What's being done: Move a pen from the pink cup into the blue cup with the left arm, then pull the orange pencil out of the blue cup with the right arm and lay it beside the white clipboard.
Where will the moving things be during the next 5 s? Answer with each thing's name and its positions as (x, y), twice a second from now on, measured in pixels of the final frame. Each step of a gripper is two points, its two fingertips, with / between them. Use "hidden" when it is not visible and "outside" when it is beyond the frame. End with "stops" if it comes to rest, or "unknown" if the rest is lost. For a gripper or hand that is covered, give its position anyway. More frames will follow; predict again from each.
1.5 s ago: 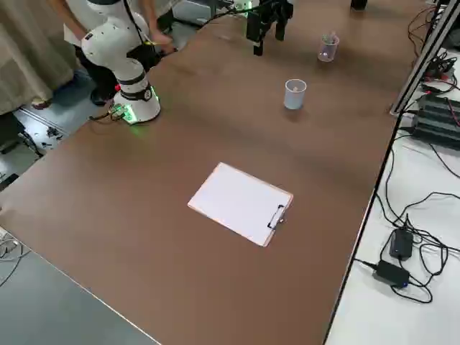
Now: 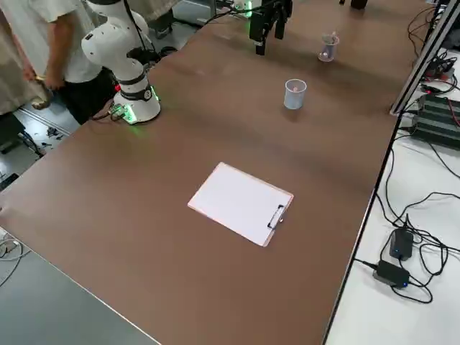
left gripper: (260, 54)/(279, 38) (259, 55)/(278, 39) (259, 56)/(278, 40) (257, 57)/(277, 41) (257, 58)/(276, 41) (257, 58)/(276, 42) (257, 59)/(277, 43) (254, 59)/(275, 43) (251, 59)/(272, 43) stops
right gripper: (341, 4)/(344, 2) (336, 20)/(339, 17) (332, 36)/(335, 32) (329, 46)/(332, 41) (330, 45)/(333, 40) (330, 44)/(333, 40) stops

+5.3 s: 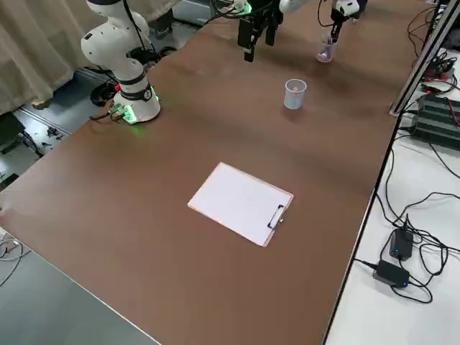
blue pen: (328, 46) (325, 35) (321, 24) (310, 30) (298, 46) (299, 57) (300, 68) (299, 76) (298, 85) (298, 92) (298, 92)
left gripper: (249, 61)/(270, 45) (249, 61)/(270, 45) (249, 61)/(270, 45) (250, 61)/(271, 44) (252, 61)/(272, 44) (253, 61)/(272, 43) (254, 60)/(272, 43) (255, 59)/(273, 41) (257, 57)/(274, 38) (264, 61)/(278, 45) (287, 81)/(290, 78)
right gripper: (333, 42)/(336, 38) (330, 28)/(333, 25) (327, 14)/(330, 12) (315, 18)/(318, 16) (301, 34)/(304, 32) (302, 45)/(305, 42) (303, 55)/(305, 53) (311, 49)/(313, 46) (319, 43)/(321, 39) (325, 38)/(327, 33) outside

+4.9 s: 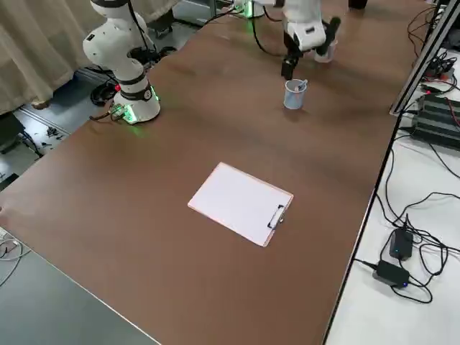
orange pencil: (294, 96) hidden hidden hidden hidden hidden hidden hidden hidden hidden (296, 82)
left gripper: (286, 79)/(290, 76) (289, 86)/(292, 83) (291, 93)/(295, 90) (291, 96)/(295, 92) (288, 96)/(294, 91) (289, 94)/(294, 90) (290, 93)/(295, 90) (291, 93)/(295, 89) (294, 86)/(298, 83) (296, 79)/(300, 76) (295, 74)/(299, 72)

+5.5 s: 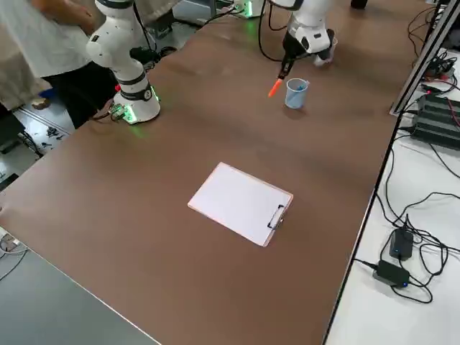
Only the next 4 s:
orange pencil: (276, 86) (264, 118) (259, 140) (264, 147) (269, 154) stops
left gripper: (280, 79)/(282, 77) (268, 114)/(271, 111) (264, 139)/(267, 136) (273, 149)/(276, 146) (282, 160)/(284, 156) (283, 142)/(286, 137) (282, 116)/(286, 111) (272, 88)/(281, 79) (250, 54)/(268, 39)

